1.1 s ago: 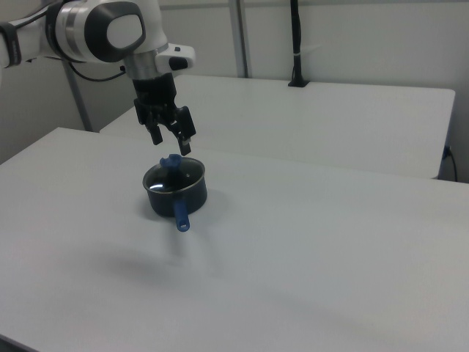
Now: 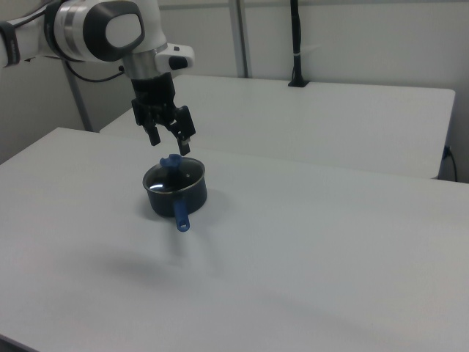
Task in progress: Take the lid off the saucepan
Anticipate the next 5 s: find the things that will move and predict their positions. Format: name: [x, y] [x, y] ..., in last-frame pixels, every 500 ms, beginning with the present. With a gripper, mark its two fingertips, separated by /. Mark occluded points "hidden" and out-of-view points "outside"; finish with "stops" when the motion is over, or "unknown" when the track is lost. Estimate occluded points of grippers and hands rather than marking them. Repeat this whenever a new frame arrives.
glass lid with blue knob: [174, 174] [174, 174] [174, 174] [174, 174] [172, 172] [158, 171] [135, 169] [112, 169] [80, 203] [83, 225] [85, 232]
gripper: [184, 152]/[157, 144] [183, 152]/[158, 142] [164, 158]/[148, 145] [175, 165]/[160, 152] [175, 164]/[164, 156] [175, 163]/[163, 155] [164, 139]/[152, 131] [118, 156]/[104, 150] [82, 191]/[67, 187] [90, 215]/[75, 211] [90, 221]/[75, 217]

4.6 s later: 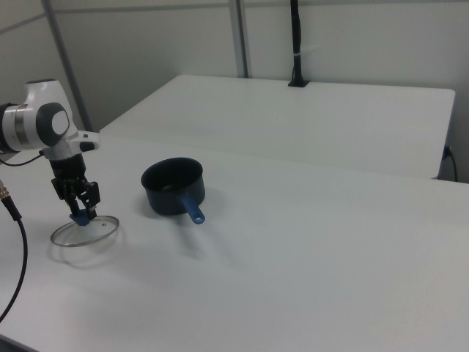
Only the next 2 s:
gripper: [91, 217]/[76, 214] [90, 221]/[75, 217] [92, 228]/[77, 224] [96, 228]/[76, 222] [103, 194]/[82, 186]

